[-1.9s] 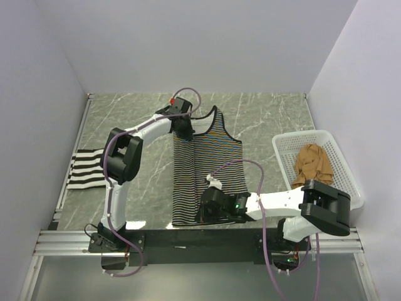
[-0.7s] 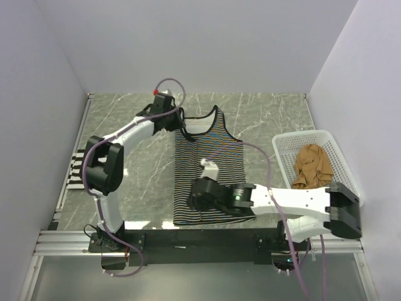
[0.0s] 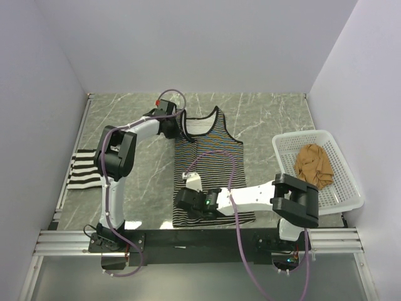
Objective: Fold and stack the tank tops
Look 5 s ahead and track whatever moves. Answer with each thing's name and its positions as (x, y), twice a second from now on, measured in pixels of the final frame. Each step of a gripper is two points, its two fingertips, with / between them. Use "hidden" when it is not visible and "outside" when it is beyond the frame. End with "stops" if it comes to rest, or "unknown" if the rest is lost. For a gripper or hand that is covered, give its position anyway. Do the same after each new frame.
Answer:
thin-striped black and white tank top: (209, 174) (196, 176) (195, 176) (195, 176) (195, 176) (195, 176) (195, 176) (198, 174) (197, 173) (193, 171) (191, 171)
robot's left gripper: (180, 136)/(181, 136) (175, 127)/(176, 126) (174, 100)/(181, 96) (199, 164)/(203, 164) (219, 205)/(226, 207) (225, 226)/(233, 231) (226, 227)/(232, 230) (228, 227)/(228, 227) (211, 220)/(211, 220) (187, 219)/(187, 219) (178, 218)/(178, 218)
robot's right gripper: (189, 212)/(192, 211) (162, 212)/(165, 211) (179, 174)/(186, 173) (235, 154)/(241, 156) (235, 154)/(239, 155) (237, 153)/(237, 153) (236, 153)/(236, 153) (242, 154)/(242, 154) (237, 151)/(237, 151) (208, 143)/(208, 143) (201, 141)/(201, 141)

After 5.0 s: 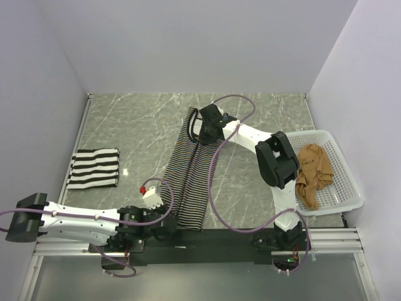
robot's left gripper: (178, 218)/(178, 218) (173, 215)/(180, 213) (170, 191)/(177, 188) (170, 164)/(176, 161) (169, 154)/(175, 151) (169, 151)/(174, 148) (174, 133)/(179, 129) (157, 159)/(165, 153) (152, 197)/(160, 191) (155, 206)/(162, 200) (158, 206)/(163, 201)
robot's right gripper: (201, 142)/(201, 142) (198, 141)/(204, 142) (209, 142)/(215, 143) (226, 154)/(232, 156) (222, 149)/(228, 150) (214, 133)/(218, 134) (218, 114)/(224, 116) (218, 151)/(225, 153) (210, 201)/(218, 202) (206, 215)/(214, 216) (201, 216)/(207, 218)

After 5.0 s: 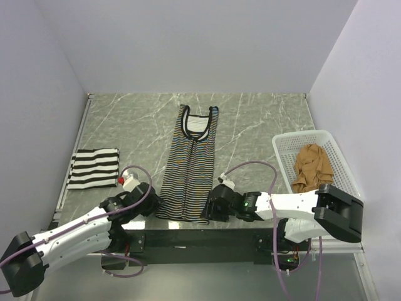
thin-striped black and white tank top: (190, 167) (192, 168) (195, 168) (197, 169) (197, 169) (197, 169) (197, 169) (197, 169) (197, 169) (197, 173) (197, 170)
robot's left gripper: (157, 206)/(163, 201) (163, 206)/(166, 204) (172, 207)/(175, 206) (171, 212)/(178, 209) (169, 217)/(176, 212) (177, 214)/(183, 210) (180, 214)/(182, 212) (173, 217)/(179, 214) (175, 218)/(179, 215) (179, 221)/(179, 221) (180, 219)/(180, 219)
robot's right gripper: (201, 216)/(208, 218) (207, 218)/(207, 218) (219, 216)/(219, 216) (220, 217)/(222, 217) (218, 216)/(222, 217) (217, 216)/(222, 217) (216, 216)/(221, 217) (219, 217)/(224, 218) (221, 218)/(225, 219) (224, 222)/(224, 222) (219, 217)/(219, 217)

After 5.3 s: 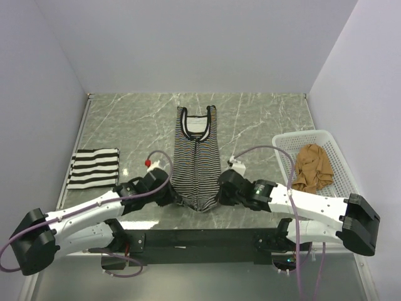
thin-striped black and white tank top: (197, 160) (196, 147) (196, 141) (197, 135) (198, 127) (198, 127) (197, 129) (195, 135) (196, 154) (197, 167) (198, 167)
robot's left gripper: (180, 198)/(180, 198) (182, 164)/(182, 164) (183, 140)/(183, 140) (186, 130)/(186, 130) (183, 120)/(187, 116) (173, 115)/(177, 110) (189, 137)/(190, 137) (189, 150)/(189, 149) (190, 177)/(190, 176) (190, 168)/(192, 166) (199, 163)/(201, 162)
robot's right gripper: (216, 199)/(216, 199) (213, 157)/(213, 157) (211, 142)/(211, 142) (213, 133)/(213, 133) (212, 124)/(217, 126) (214, 120)/(221, 123) (204, 136)/(209, 137) (209, 147)/(214, 148) (214, 170)/(219, 171) (209, 182)/(213, 183) (216, 169)/(220, 171)

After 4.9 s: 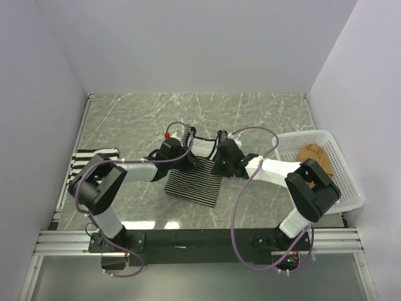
robot's left gripper: (200, 164)/(202, 164) (198, 160)/(201, 157) (175, 160)/(180, 156) (160, 196)/(168, 191) (164, 193)/(171, 188) (166, 191)/(171, 187) (168, 190)/(169, 189) (170, 194)/(170, 194) stops
robot's right gripper: (212, 171)/(217, 172) (216, 166)/(220, 167) (222, 167)/(227, 169) (216, 203)/(221, 205) (214, 201)/(219, 204) (213, 199)/(216, 202) (219, 200)/(219, 200) (216, 202)/(220, 204) (221, 204)/(225, 207) (218, 205)/(224, 208) (216, 203)/(220, 205)

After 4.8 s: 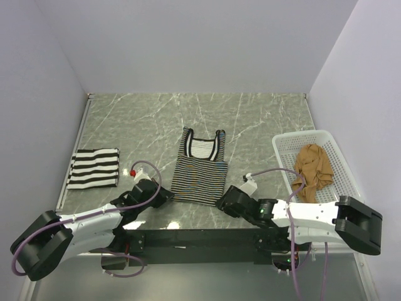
thin-striped black and white tank top: (201, 169) (201, 169) (199, 169) (197, 169) (194, 148) (194, 144) (195, 145) (202, 151) (204, 152) (203, 150) (202, 149)
robot's left gripper: (173, 194)/(173, 194) (173, 195)/(173, 195) (172, 202)/(172, 202) (180, 168)/(180, 168) (176, 125)/(177, 124) (161, 121)/(169, 112) (169, 150)/(178, 144) (175, 165)/(178, 163) (169, 159)/(180, 153) (177, 155)/(188, 150) (180, 153)/(187, 151)
robot's right gripper: (216, 203)/(221, 206) (219, 203)/(219, 203) (215, 210)/(215, 210) (220, 178)/(220, 178) (218, 133)/(218, 133) (218, 130)/(226, 133) (203, 152)/(210, 153) (215, 161)/(223, 161) (217, 150)/(225, 151) (206, 147)/(210, 148) (198, 144)/(206, 144)

